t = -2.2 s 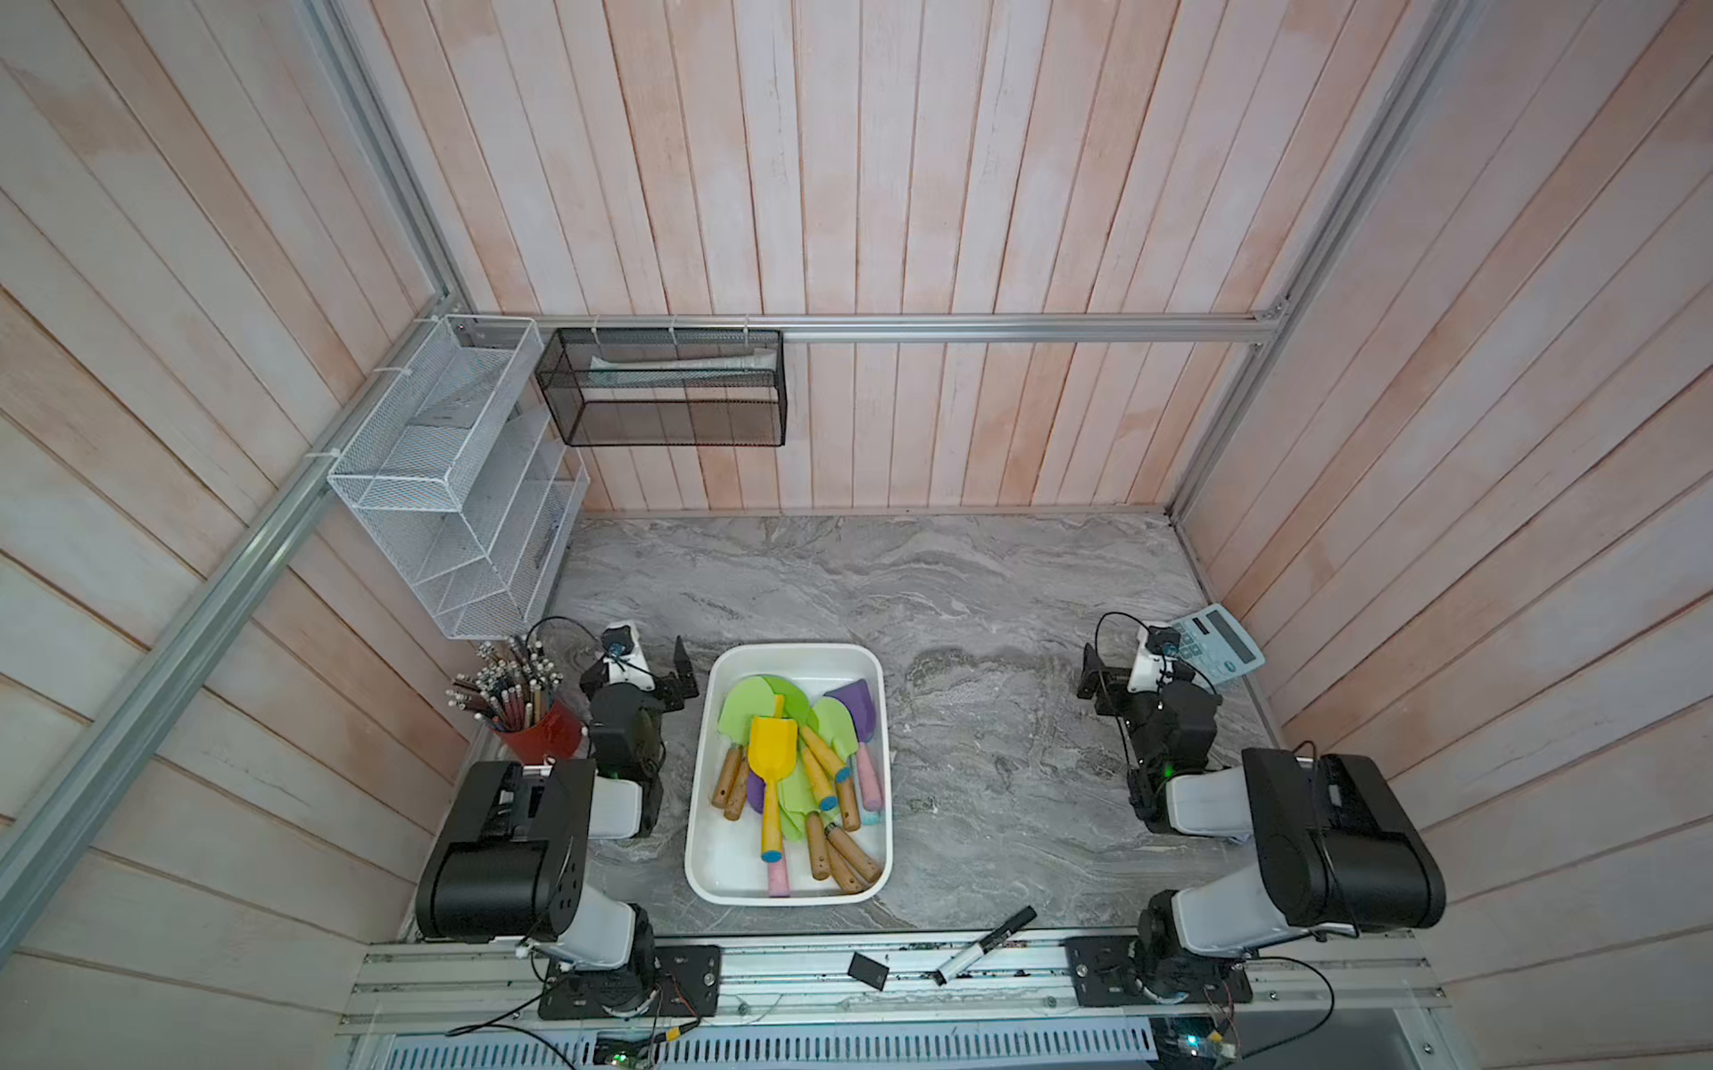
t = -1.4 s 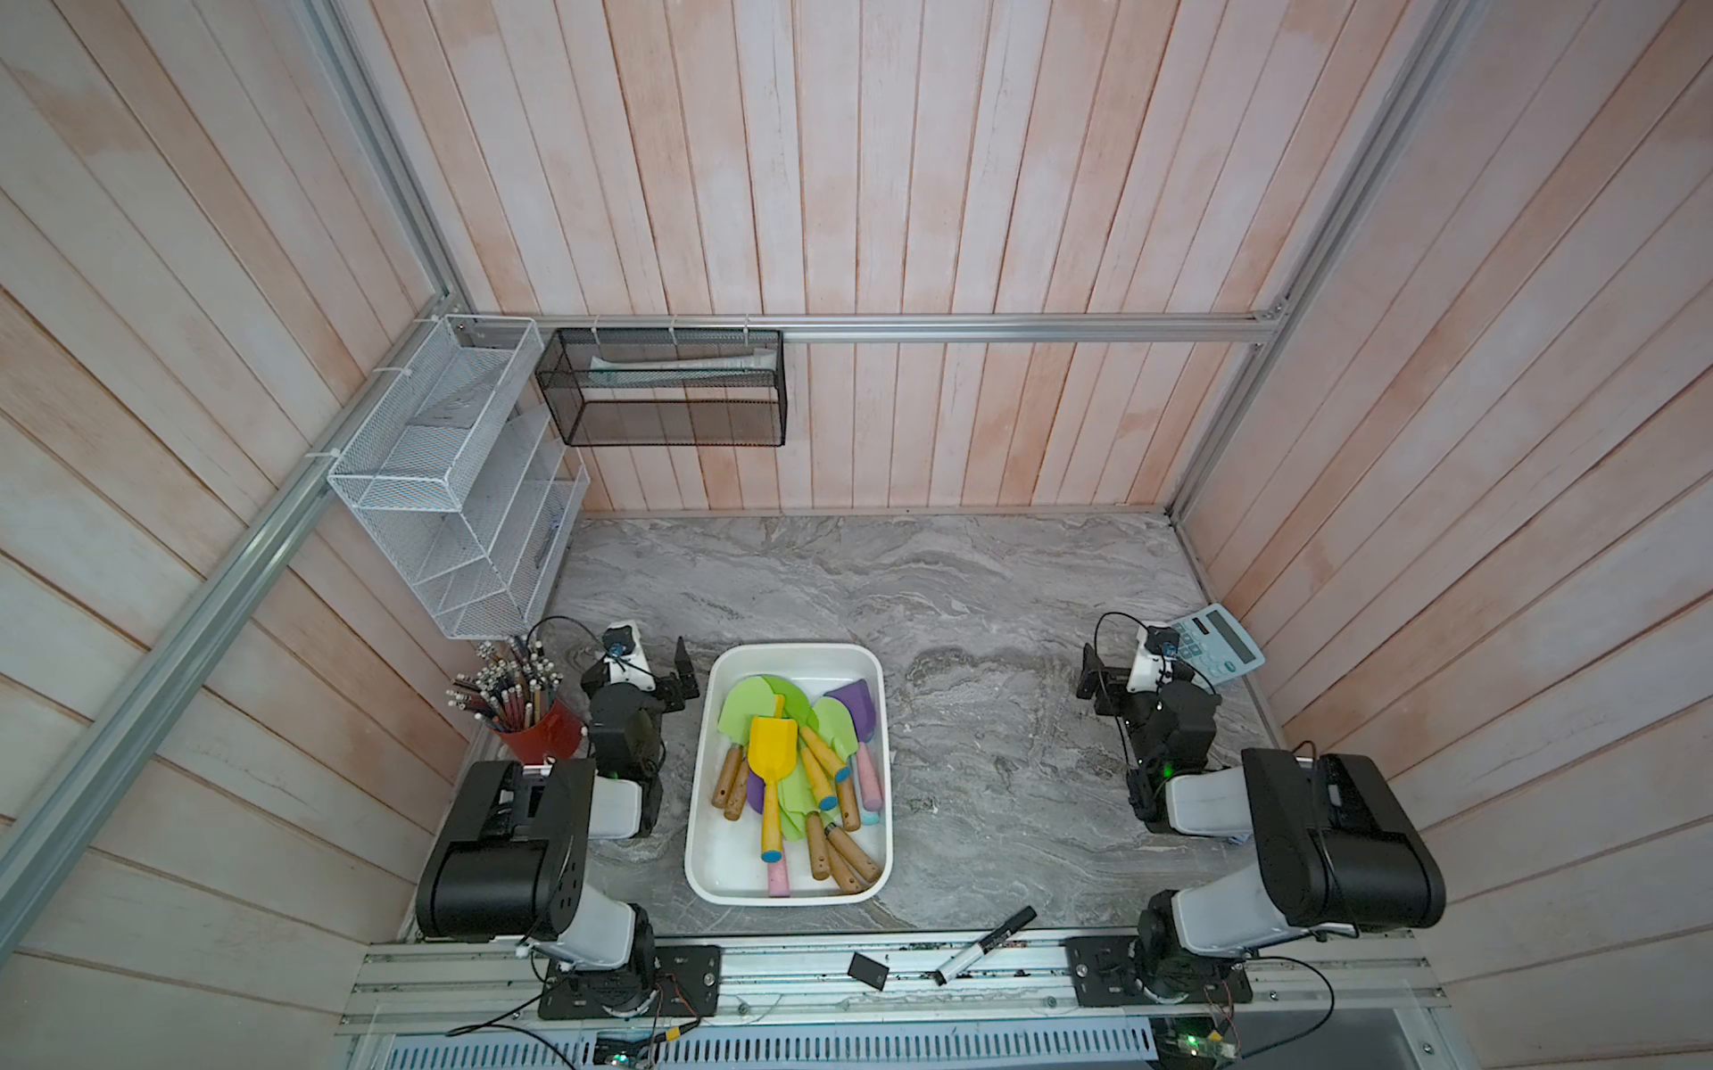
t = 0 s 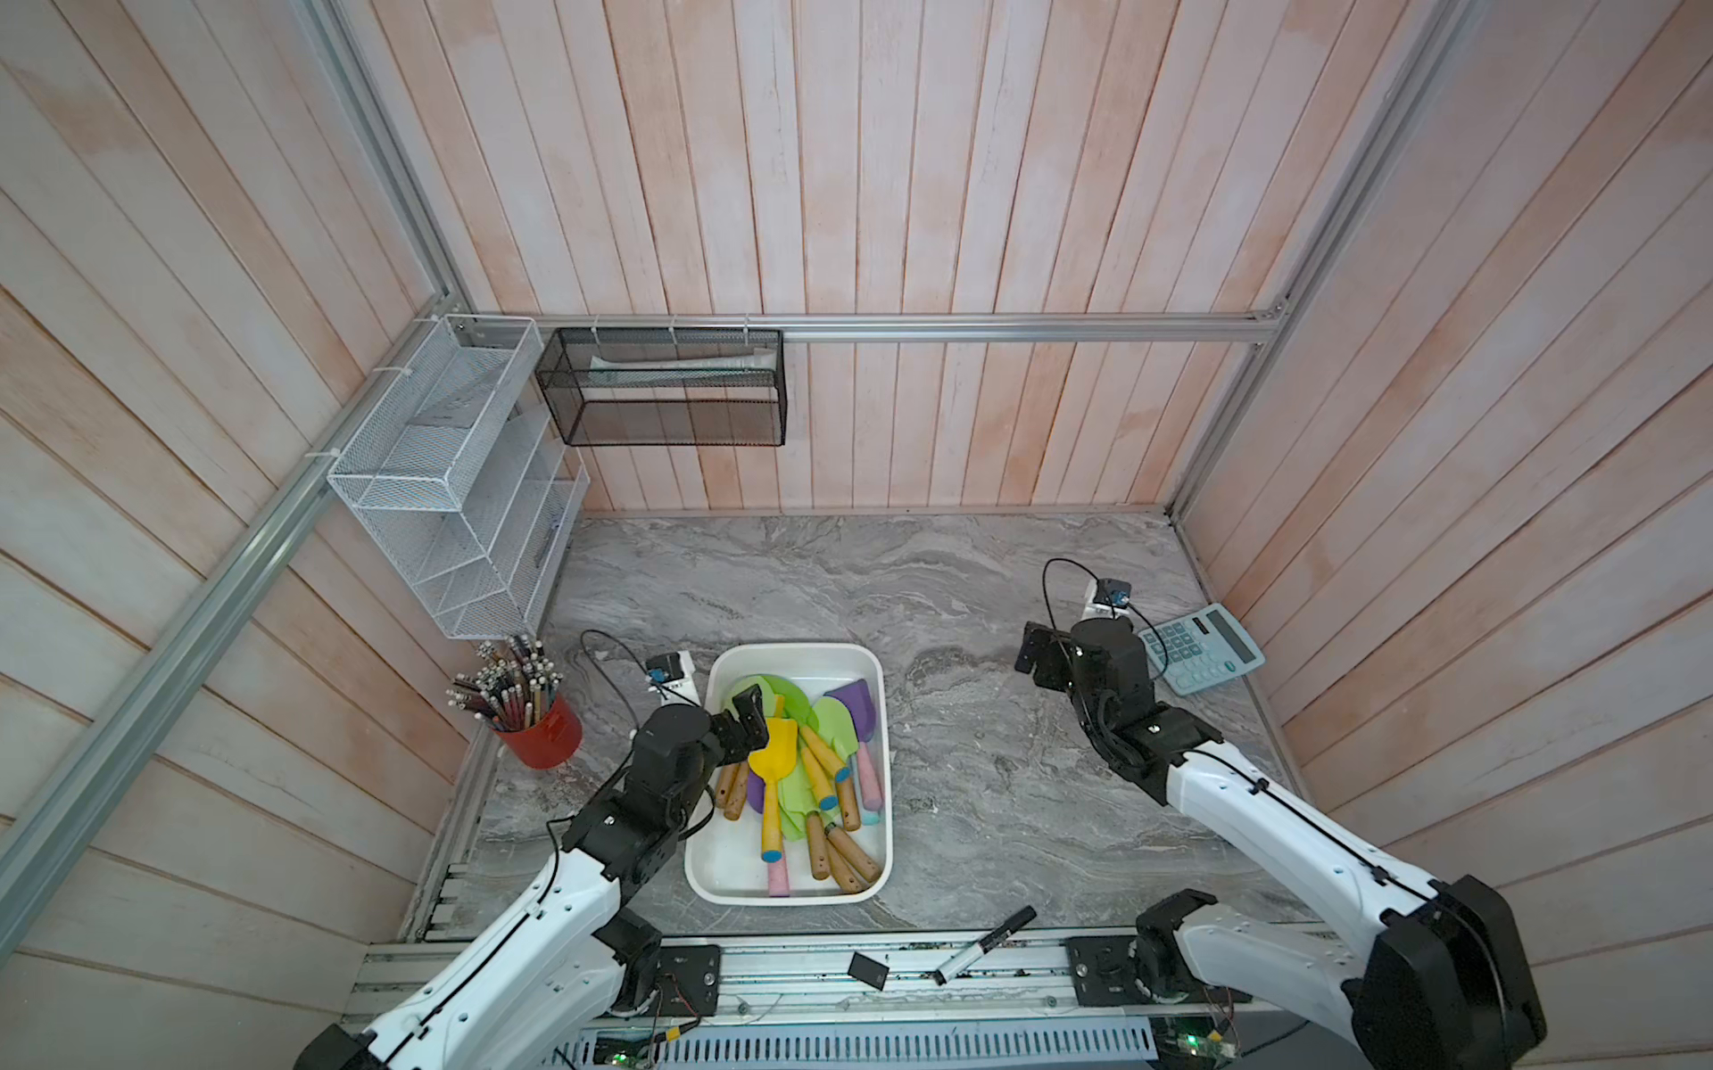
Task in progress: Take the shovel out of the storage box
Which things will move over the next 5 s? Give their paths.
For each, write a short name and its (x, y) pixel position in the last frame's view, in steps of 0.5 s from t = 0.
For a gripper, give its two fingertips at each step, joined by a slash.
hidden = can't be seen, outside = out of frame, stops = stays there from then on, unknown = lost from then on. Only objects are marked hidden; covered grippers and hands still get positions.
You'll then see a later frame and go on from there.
yellow shovel: (771, 776) (774, 776) (776, 776) (776, 776) (777, 776) (780, 776) (781, 774) (781, 768) (787, 709) (814, 631) (832, 614)
robot's left gripper: (697, 705)/(758, 690) (775, 797)/(828, 793) (766, 820)/(815, 815) (744, 828)/(792, 826) (754, 839)/(790, 842) (755, 840)/(786, 844) (760, 834)/(782, 836) (763, 828)/(781, 830) (778, 769)/(795, 767) (808, 680)/(819, 677) (827, 684)/(833, 684)
robot's right gripper: (1031, 626)/(1098, 641) (1009, 668)/(1071, 677) (1001, 692)/(1056, 698) (995, 697)/(1045, 701) (992, 703)/(1038, 707) (992, 704)/(1034, 709) (991, 705)/(1033, 709) (993, 703)/(1033, 707) (974, 684)/(1009, 687) (923, 659)/(937, 660) (886, 644)/(884, 645)

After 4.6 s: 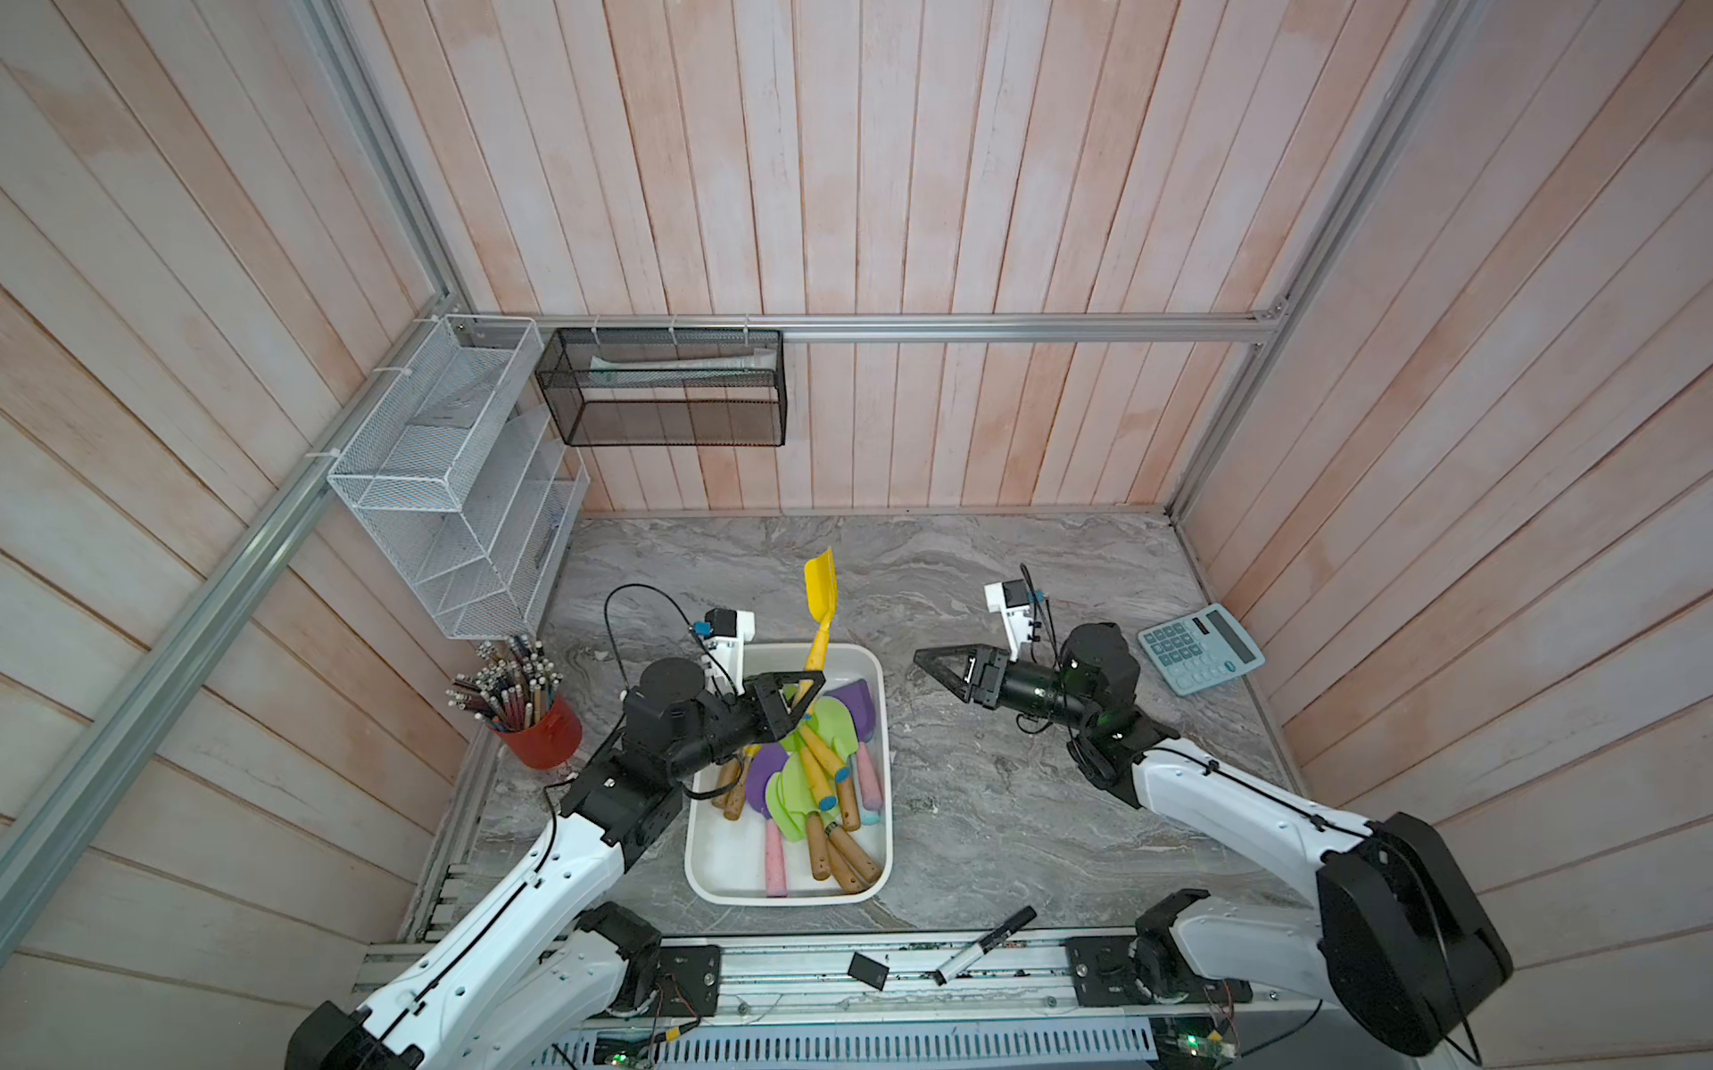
yellow shovel: (819, 618) (835, 613) (840, 613) (838, 613) (838, 610) (907, 585) (950, 556) (915, 557) (881, 563) (868, 579) (861, 584)
robot's left gripper: (813, 680)/(822, 678) (829, 683)/(835, 683) (830, 685)/(835, 685) (831, 684)/(836, 684) (829, 686)/(836, 687) (791, 675)/(815, 672) (773, 708)/(810, 701) (763, 717)/(801, 710) (761, 724)/(799, 718) stops
robot's right gripper: (916, 655)/(927, 656) (875, 645)/(872, 644) (844, 644)/(840, 644) (833, 632)/(830, 633) (830, 636)/(828, 637) (899, 588)/(900, 590) (943, 566)/(950, 568) (908, 566)/(917, 566) (875, 567)/(883, 567) (864, 583)/(873, 583) (853, 584)/(862, 584)

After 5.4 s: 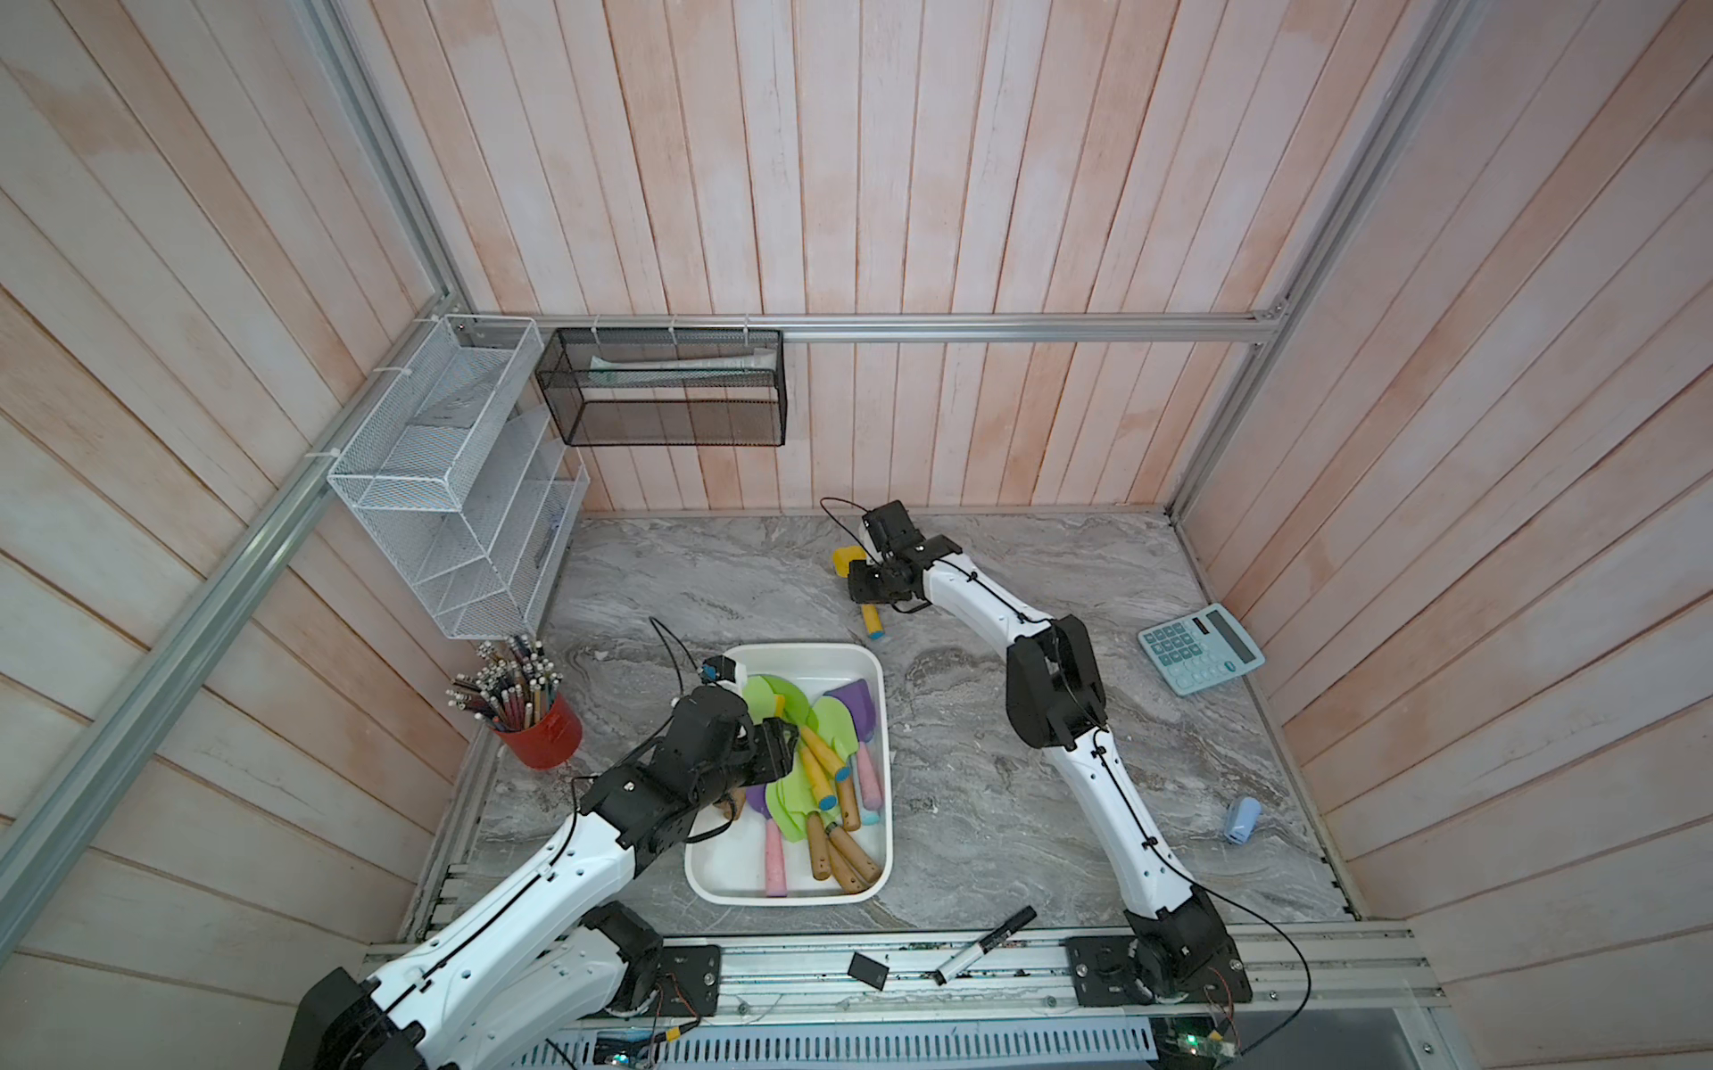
robot's left gripper: (758, 739)/(796, 732) (756, 743)/(794, 735) (761, 760)/(800, 754) (783, 762)/(819, 752) (792, 743)/(821, 731) (801, 745)/(825, 733) (801, 740)/(823, 728) (806, 736)/(827, 724) (828, 733)/(850, 722) (832, 756)/(855, 742) (826, 763)/(849, 749)
robot's right gripper: (848, 591)/(860, 591) (835, 596)/(855, 596) (881, 596)/(907, 596) (920, 644)/(946, 643) (928, 651)/(952, 650) (929, 655)/(952, 654) (930, 661)/(950, 660) stops

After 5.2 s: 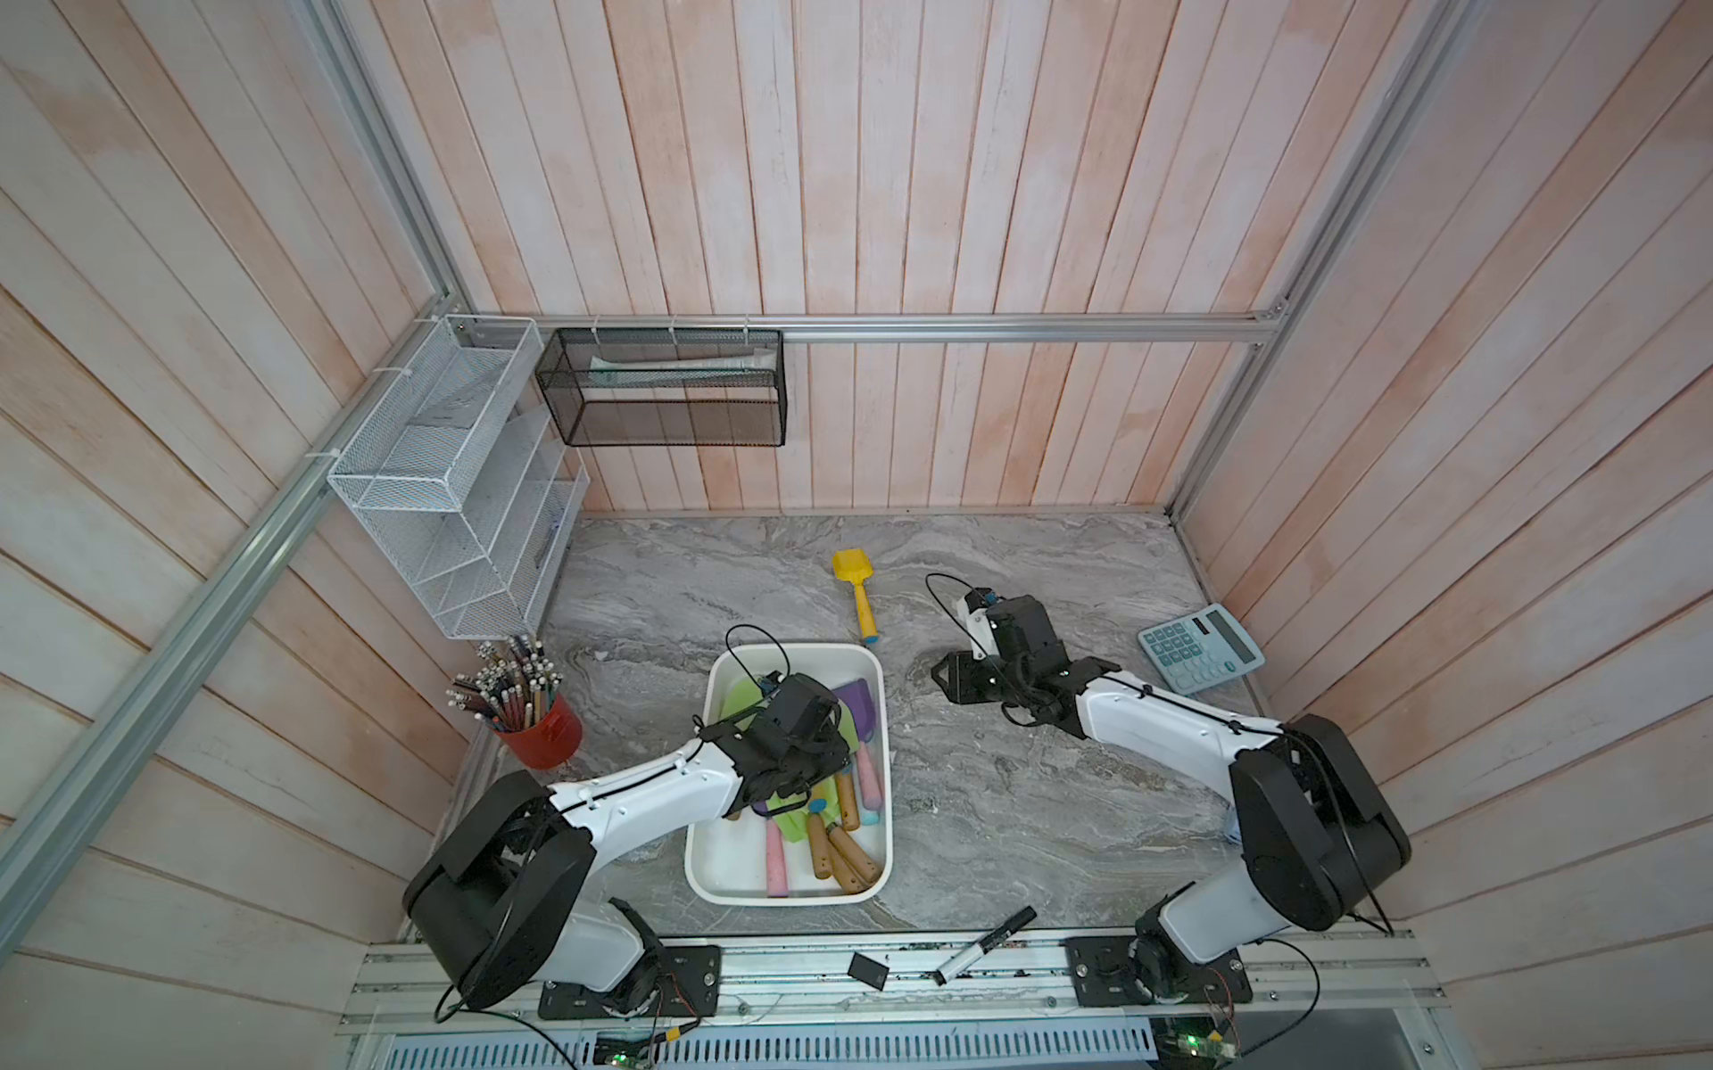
green shovel with yellow handle: (808, 725) (811, 716) (813, 708) (817, 693) (828, 680) (844, 673) (848, 670) (850, 667) (891, 639) (924, 593) (916, 570)
robot's left gripper: (823, 761)/(847, 746) (829, 764)/(849, 752) (831, 767)/(845, 758) (837, 752)/(849, 746) (842, 745)/(849, 743) (859, 744)/(864, 745) (865, 742)/(868, 743) (864, 742)/(871, 744) (824, 729)/(846, 726) (787, 763)/(821, 753) (783, 766)/(818, 757)
robot's right gripper: (933, 673)/(954, 671) (933, 673)/(954, 672) (933, 673)/(953, 672) (929, 670)/(948, 668) (874, 698)/(881, 693) (855, 698)/(854, 695) (845, 685)/(842, 683) (842, 685)/(840, 685) (890, 630)/(891, 632) (919, 595)/(925, 598) (917, 578)/(926, 579)

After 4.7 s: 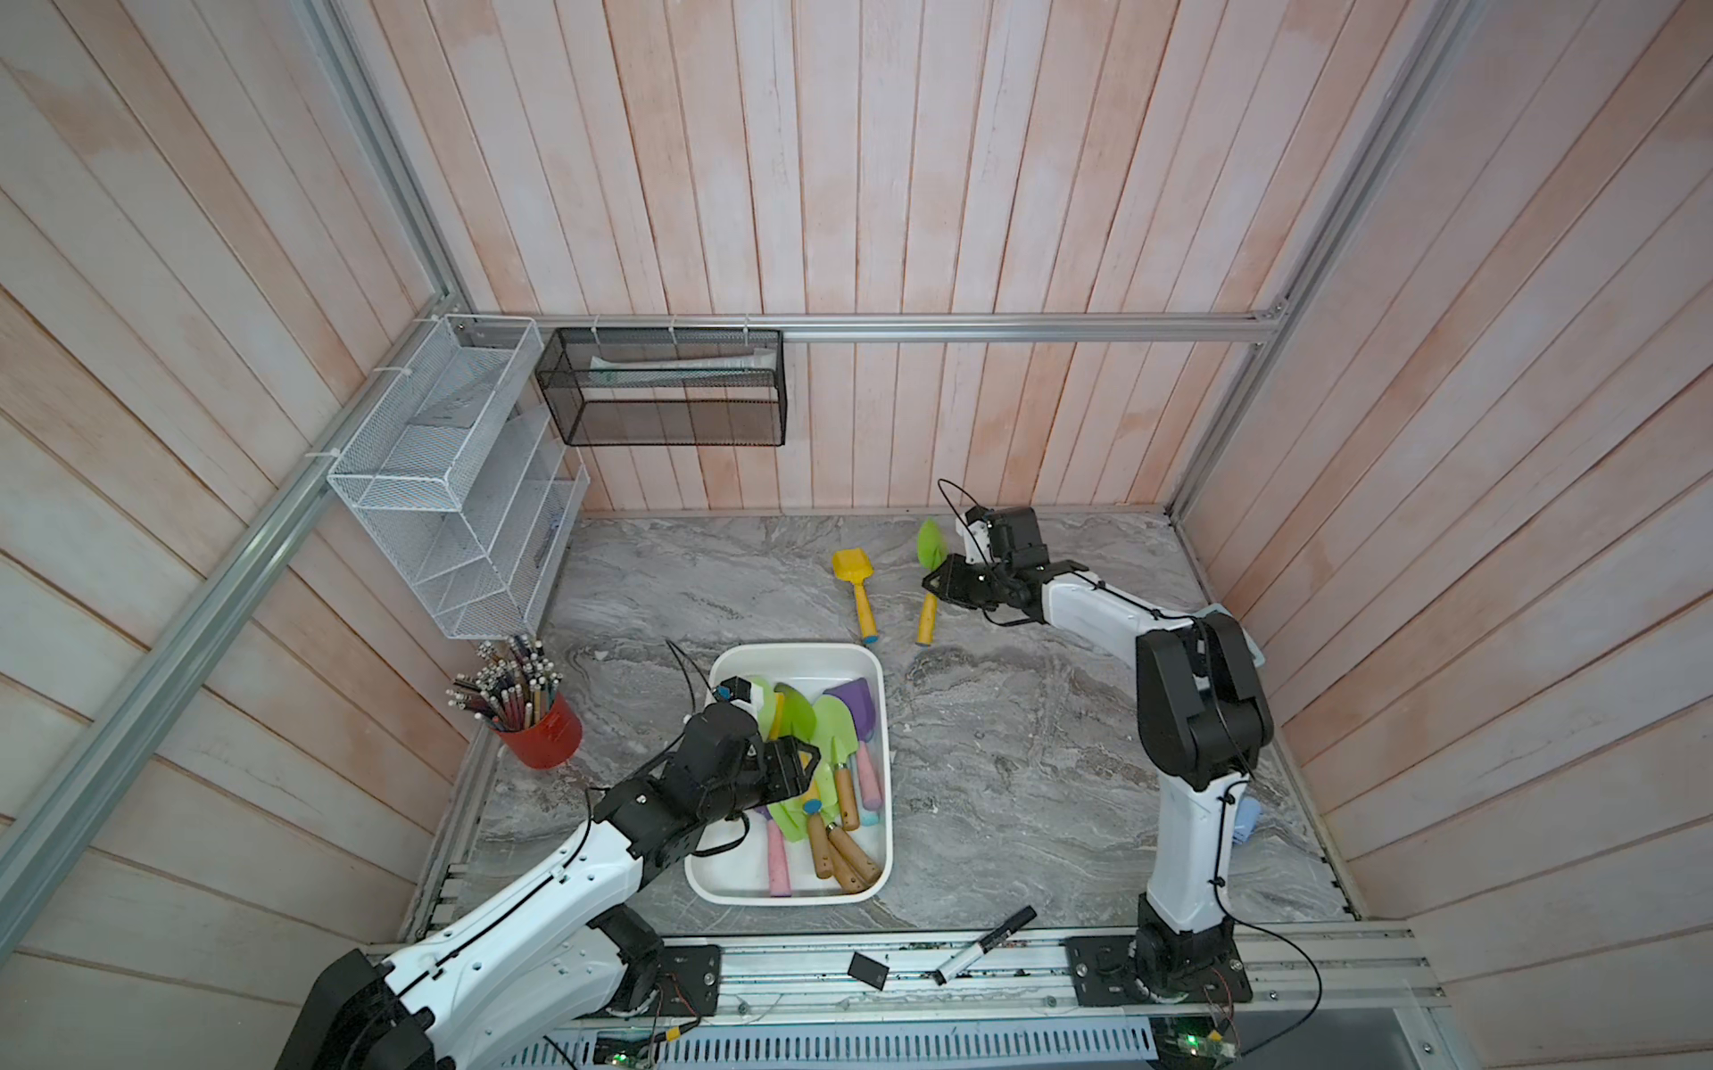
green shovel with yellow handle: (929, 575) (907, 567) (899, 575) stops
green shovel with yellow handle: (798, 741) (798, 741) (798, 741) (798, 741) (798, 741) (798, 741) (801, 740) (808, 730) (814, 698) (823, 668) (832, 665)
robot's left gripper: (784, 764)/(818, 755) (782, 767)/(817, 758) (782, 767)/(816, 758) (781, 772)/(815, 763) (785, 783)/(820, 774) (796, 786)/(832, 779) (798, 794)/(828, 789) (802, 794)/(818, 791) (817, 769)/(832, 766) (829, 736)/(838, 733) (841, 732)/(847, 731)
robot's right gripper: (923, 583)/(931, 586) (902, 571)/(911, 572) (894, 578)/(903, 578) (882, 577)/(895, 578) (884, 582)/(907, 584) (920, 576)/(944, 578) (930, 608)/(951, 610) (933, 610)/(951, 612) (928, 624)/(948, 625) (886, 666)/(899, 665) (859, 679)/(861, 675)

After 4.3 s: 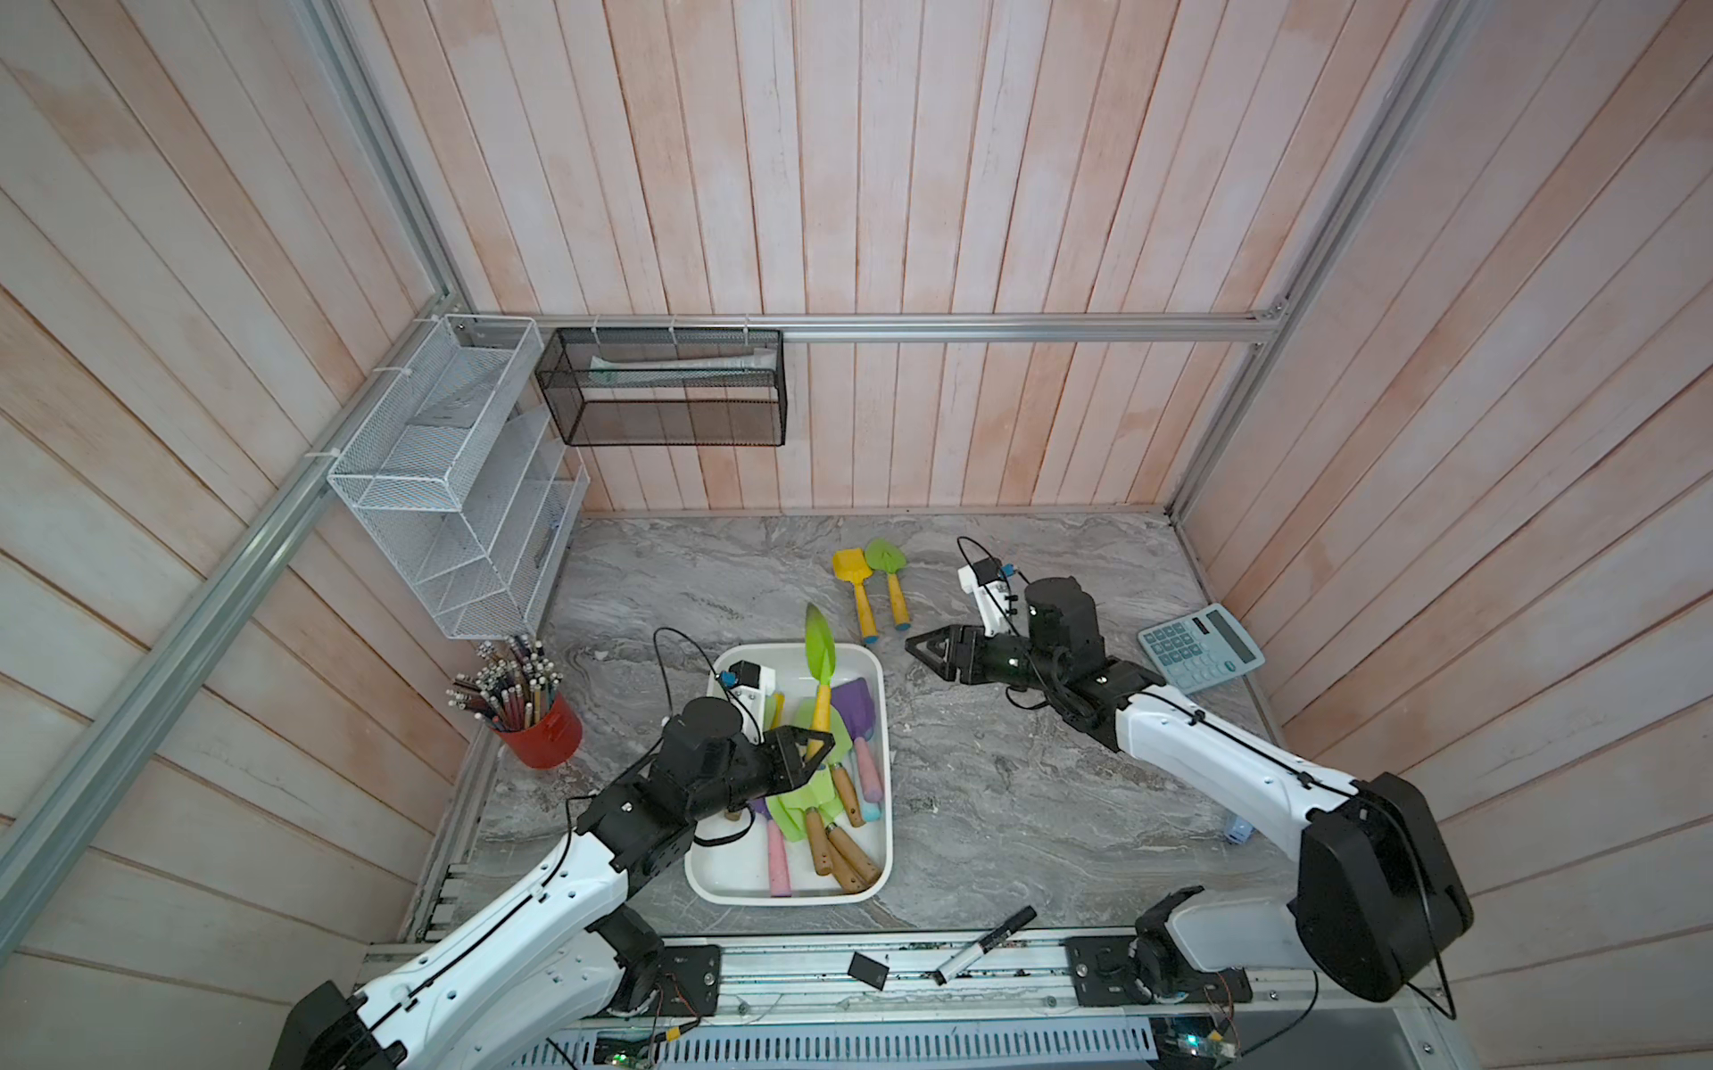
green shovel with yellow handle: (819, 669) (828, 666) (837, 663) (846, 661) (848, 658) (912, 597) (956, 588) (944, 581) (933, 574) stops
robot's left gripper: (821, 744)/(832, 741) (837, 730)/(844, 729) (845, 728)/(850, 728) (848, 727)/(852, 727) (840, 730)/(852, 731) (818, 725)/(842, 721) (808, 761)/(839, 755) (802, 770)/(833, 764) (799, 780)/(829, 773) stops
robot's right gripper: (907, 644)/(928, 644) (867, 677)/(871, 673) (847, 680)/(847, 678) (836, 669)/(833, 668) (838, 663)/(836, 664) (902, 600)/(904, 603) (944, 597)/(952, 600) (944, 570)/(953, 572) (927, 564)/(936, 566) (916, 573)/(925, 574) (913, 574)/(933, 576)

